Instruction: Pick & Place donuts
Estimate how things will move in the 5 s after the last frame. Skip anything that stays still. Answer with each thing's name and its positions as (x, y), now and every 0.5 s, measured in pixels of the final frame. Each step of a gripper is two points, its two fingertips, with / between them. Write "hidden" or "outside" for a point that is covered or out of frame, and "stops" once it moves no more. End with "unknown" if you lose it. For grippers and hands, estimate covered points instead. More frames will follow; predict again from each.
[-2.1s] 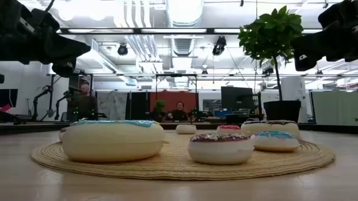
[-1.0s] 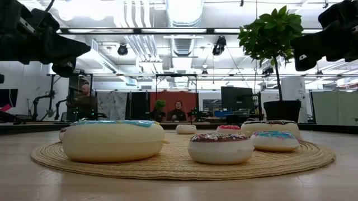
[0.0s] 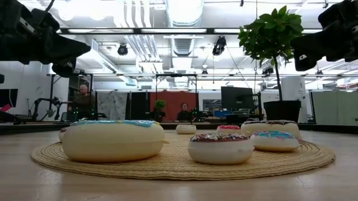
robot's left gripper: (87, 52)/(87, 52) (87, 52)/(87, 52) (87, 52)/(87, 52) (87, 52)/(87, 52) (87, 52)/(87, 52) (86, 22)/(86, 22) outside outside outside outside outside
robot's right gripper: (291, 43)/(291, 43) (291, 43)/(291, 43) (291, 43)/(291, 43) (291, 43)/(291, 43) (291, 32)/(291, 32) (293, 14)/(293, 14) outside outside outside outside outside

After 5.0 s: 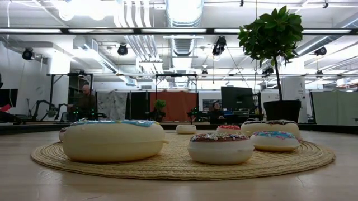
robot's right gripper: outside outside outside (208, 7)/(208, 7) (207, 8)/(207, 8) (206, 7)/(206, 7) outside outside outside outside (186, 1)/(186, 1)

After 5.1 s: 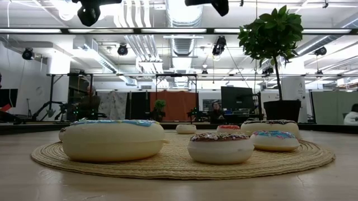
robot's right gripper: (185, 4)/(185, 4) (184, 8)/(184, 8) (186, 10)/(186, 10) (185, 10)/(188, 16) (186, 12)/(191, 22) (208, 16)/(210, 30) (244, 16)/(241, 33) (262, 13)/(257, 31) (281, 38)/(273, 54) (272, 61)/(267, 72) (272, 62)/(267, 75)

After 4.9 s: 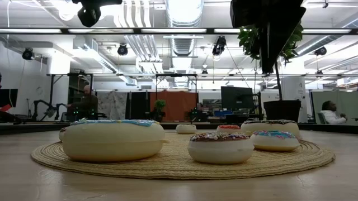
large chocolate-frosted donut: (270, 132) (270, 132) (270, 132) (270, 132) (270, 131) (270, 131) (269, 132) (268, 131) (267, 130) (266, 121) (272, 91)
robot's right gripper: (272, 61)/(266, 72) (283, 78)/(275, 91) (280, 82)/(269, 94) (267, 108)/(255, 114) (266, 118)/(256, 119) (266, 131)/(255, 130) (265, 132)/(256, 131) (264, 132)/(258, 131) (262, 131)/(259, 131) (260, 125)/(258, 125) (266, 97)/(264, 99)

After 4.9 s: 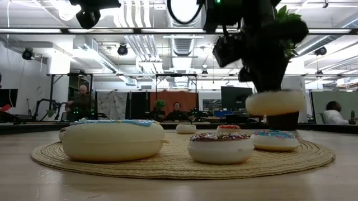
large chocolate-frosted donut: (275, 103) (265, 50) (278, 19) (321, 12) (347, 27) hidden hidden hidden hidden hidden hidden
robot's right gripper: (270, 106)/(268, 108) (260, 57)/(258, 60) (269, 25)/(268, 29) (318, 18)/(315, 23) outside outside outside outside outside outside outside

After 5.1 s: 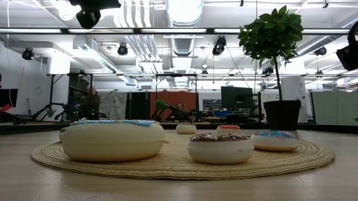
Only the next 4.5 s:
robot's right gripper: outside outside outside (328, 38)/(328, 52) (254, 31)/(257, 43) (224, 46)/(229, 55) (214, 46)/(219, 55) (184, 49)/(191, 60) (160, 74)/(168, 81) (138, 85)/(147, 91)

